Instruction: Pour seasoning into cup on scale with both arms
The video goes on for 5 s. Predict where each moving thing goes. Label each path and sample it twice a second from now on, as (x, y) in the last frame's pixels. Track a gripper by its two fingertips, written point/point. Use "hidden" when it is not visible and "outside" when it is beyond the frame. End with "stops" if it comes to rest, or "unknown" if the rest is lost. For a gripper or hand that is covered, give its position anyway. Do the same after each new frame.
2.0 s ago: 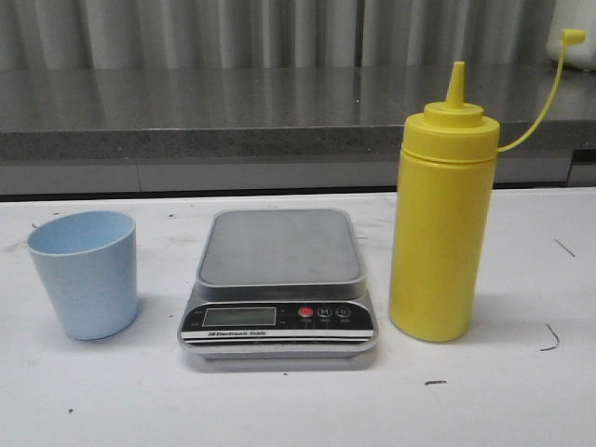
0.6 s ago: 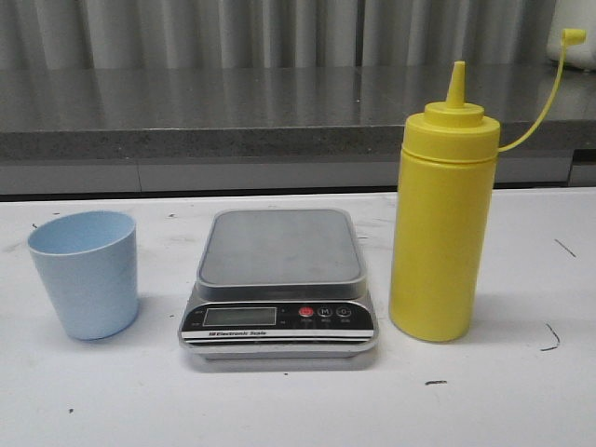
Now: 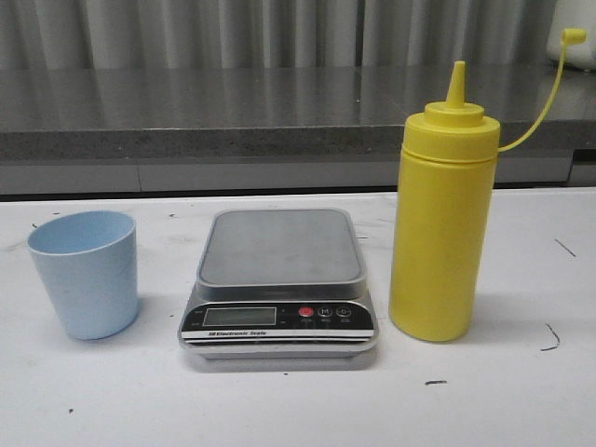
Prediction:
light blue cup: (88, 274) (88, 274) (88, 274) (88, 274) (88, 274) (87, 272) (85, 269) (119, 195) (214, 159) (261, 173) (262, 183)
robot's left gripper: outside outside outside outside outside (7, 235)/(54, 236) (42, 268)/(62, 269) (68, 205)/(70, 205) (203, 137)/(205, 137) (234, 188)/(236, 188) (226, 188)/(262, 189)

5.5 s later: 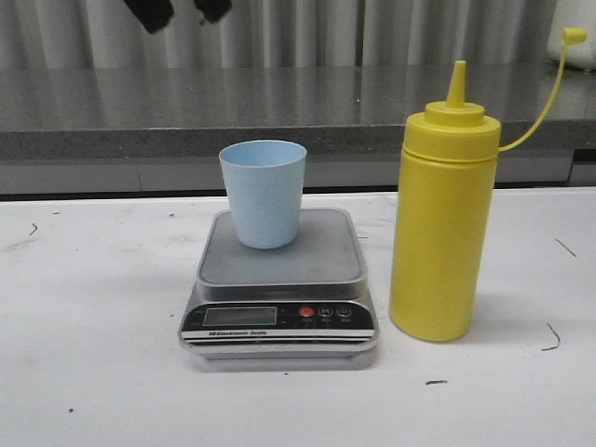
robot's left gripper: (156, 14)/(200, 9) outside stops
robot's right gripper: outside outside outside outside outside outside outside (500, 255)/(573, 230) (431, 235)/(501, 214) (393, 272)/(457, 252) (381, 242)/(438, 229)

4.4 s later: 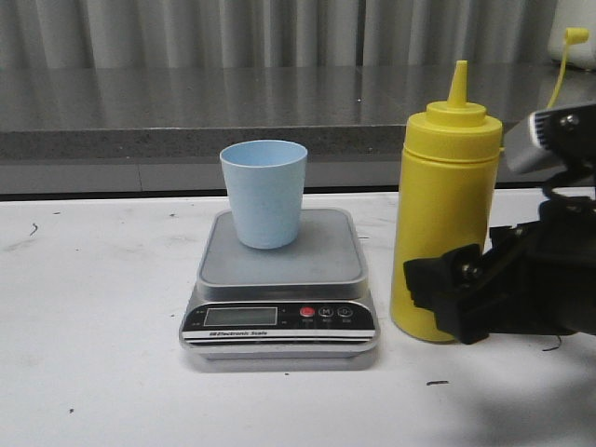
yellow squeeze bottle: (442, 218) (445, 210) (447, 203) (487, 113) (532, 17) (485, 60) (438, 103) (425, 82) (419, 49) (412, 43) (508, 40)
robot's right gripper: (401, 271)/(465, 250) (378, 244)/(440, 229) (380, 224)/(434, 212) (415, 153)/(470, 141) (482, 18)/outside (454, 95)/(470, 51) (437, 140)/(426, 92) (429, 108)/(412, 62) (424, 72)/(401, 27) (416, 68)/(393, 22) (462, 86)/(490, 46)

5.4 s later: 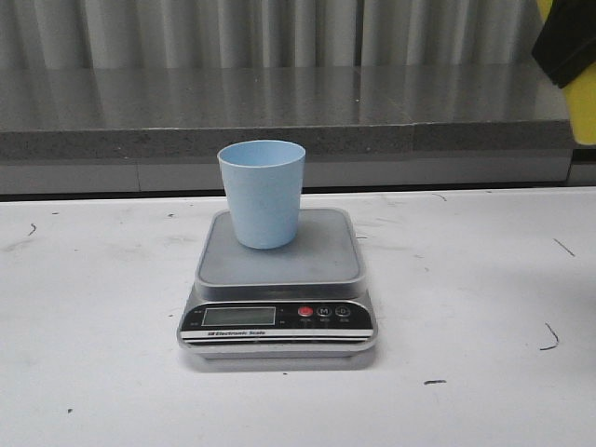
yellow squeeze bottle: (587, 37) (544, 84) (503, 122) (468, 153) (457, 171) stops
robot's right gripper: (534, 55)/(589, 37) (485, 132)/(542, 118) (440, 152)/(491, 139) (409, 176)/(455, 165) (404, 194)/(451, 186) (413, 196)/(470, 187) (510, 252)/(580, 239) outside outside stops

